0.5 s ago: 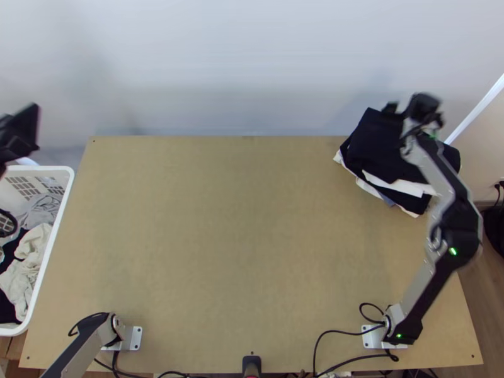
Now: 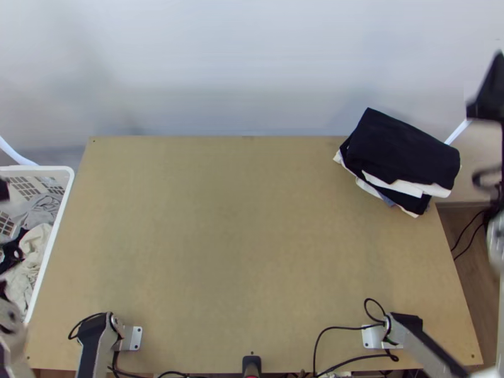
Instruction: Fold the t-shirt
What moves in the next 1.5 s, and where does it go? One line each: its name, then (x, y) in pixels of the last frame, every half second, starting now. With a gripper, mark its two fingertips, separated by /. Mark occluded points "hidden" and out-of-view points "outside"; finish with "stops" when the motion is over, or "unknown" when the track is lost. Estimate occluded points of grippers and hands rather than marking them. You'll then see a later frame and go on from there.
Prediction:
robot's left gripper: outside (31, 216)/(31, 216) (74, 226)/(74, 226) (88, 234)/(88, 234)
robot's right gripper: outside (451, 194)/(451, 194) (387, 219)/(387, 219) (383, 226)/(383, 226)

